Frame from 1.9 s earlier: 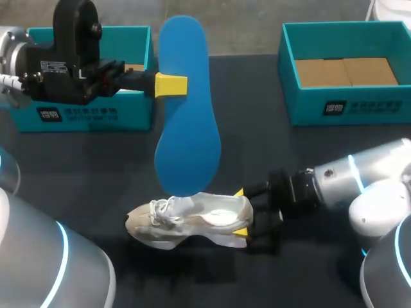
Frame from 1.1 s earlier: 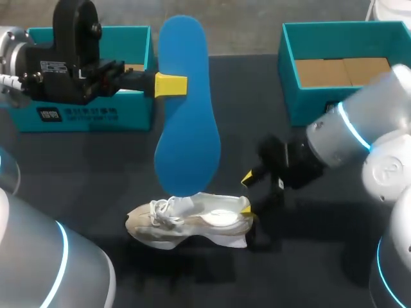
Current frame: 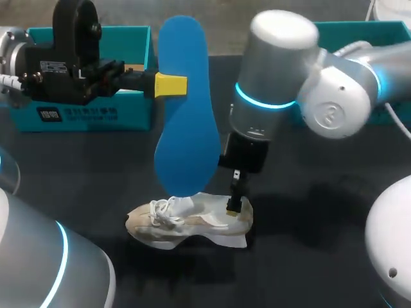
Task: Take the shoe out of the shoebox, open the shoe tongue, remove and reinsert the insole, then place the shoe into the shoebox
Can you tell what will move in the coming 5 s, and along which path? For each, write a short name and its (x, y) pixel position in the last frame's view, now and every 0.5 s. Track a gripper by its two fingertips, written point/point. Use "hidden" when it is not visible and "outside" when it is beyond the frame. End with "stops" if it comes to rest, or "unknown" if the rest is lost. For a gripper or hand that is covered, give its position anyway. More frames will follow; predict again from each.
white and beige sneaker: (191, 221) (191, 221) (191, 221) (191, 221) (191, 221) (191, 220) (190, 218) (187, 216) (184, 201) (185, 198) (192, 196)
robot's right gripper: (232, 214)/(236, 186) (229, 215)/(233, 187) (227, 203)/(229, 174) (217, 202)/(219, 173) (216, 211)/(219, 182) (219, 212)/(221, 193) (220, 205)/(220, 204) (218, 202)/(218, 201) (215, 195)/(216, 194) stops

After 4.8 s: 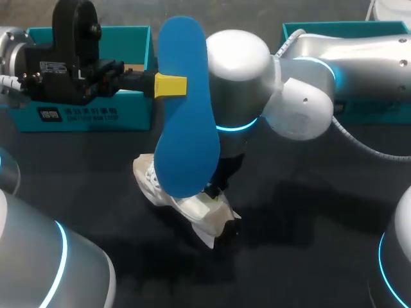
white and beige sneaker: (186, 196) (203, 195) (215, 195) (216, 194) (218, 197) (220, 200) stops
robot's right gripper: (214, 198)/(215, 197) (225, 201)/(227, 200) (235, 212)/(236, 212) (233, 212)/(235, 212) (237, 215)/(239, 215) (240, 220)/(242, 220) (231, 218)/(249, 218) (218, 206)/(253, 207) (225, 183)/(259, 185) (239, 179)/(271, 183) (247, 142)/(269, 154)

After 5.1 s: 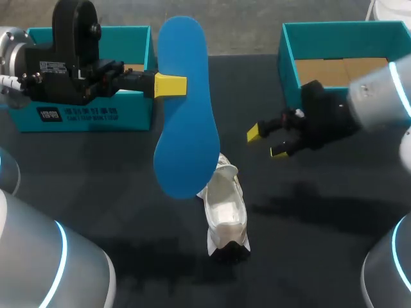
blue and black insole: (187, 108) (186, 102) (185, 95) (184, 89) (189, 73) (195, 78) (200, 91) (206, 104) (206, 101) (207, 109) (209, 115)
robot's left gripper: (185, 85)/(185, 86) (185, 85)/(185, 86) (185, 85)/(185, 86) (183, 73)/(183, 75) (186, 67)/(186, 69) (193, 75)/(193, 78) (195, 93)/(195, 96) (201, 114)/(201, 116) (201, 114)/(201, 116) (206, 129)/(206, 130) (210, 130)/(210, 131)
robot's right gripper: (249, 139)/(270, 152) (265, 125)/(276, 143) (265, 110)/(272, 132) stops

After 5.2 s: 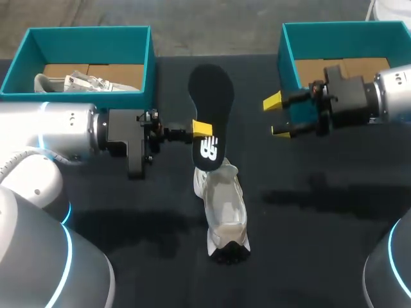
blue and black insole: (211, 117) (215, 122) (220, 125) (221, 124) (223, 124) (224, 123) (224, 123) (225, 124) (225, 124) (226, 126) (225, 129)
robot's left gripper: (211, 132)/(211, 133) (216, 137)/(215, 138) (222, 139)/(222, 139) (226, 136)/(226, 137) (228, 136)/(227, 136) (228, 136)/(228, 137) (228, 136)/(228, 137) (228, 136)/(228, 137) (228, 136)/(228, 137) (228, 133)/(226, 140) (198, 128)/(189, 146)
robot's right gripper: (264, 108)/(271, 130) (257, 104)/(264, 124) (242, 101)/(249, 120) (233, 105)/(238, 119) (230, 111)/(232, 121) (227, 111)/(230, 121) (227, 113)/(229, 121) (228, 116)/(229, 120) (231, 118)/(231, 120) (231, 119)/(231, 120) (232, 127)/(232, 128)

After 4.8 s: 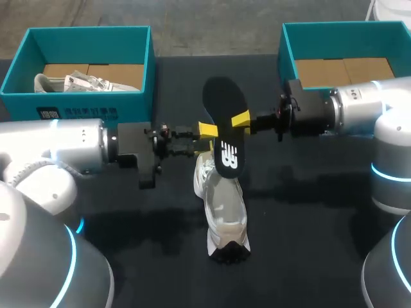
blue and black insole: (226, 126) (223, 131) stops
robot's left gripper: (216, 133)/(211, 145) (182, 126)/(168, 143) (177, 124)/(158, 141) (177, 106)/(154, 123) (185, 90)/(160, 110) (197, 74)/(168, 94) (221, 50)/(188, 72) (238, 52)/(198, 68) (242, 64)/(200, 74) (238, 64)/(195, 69) (232, 56)/(190, 68)
robot's right gripper: (232, 124)/(232, 125) (229, 129)/(229, 130) stops

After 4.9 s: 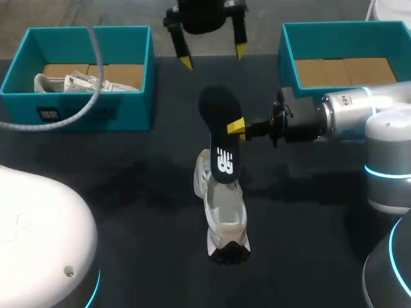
robot's left gripper: (235, 56)/(193, 66) (211, 58)/(173, 79) (188, 62)/(158, 90) (182, 70)/(158, 100) (173, 86)/(158, 117) (170, 91)/(159, 123) (182, 99)/(175, 132) (196, 106)/(190, 138) (203, 112)/(200, 133) (210, 116)/(207, 134) (213, 114)/(209, 128)

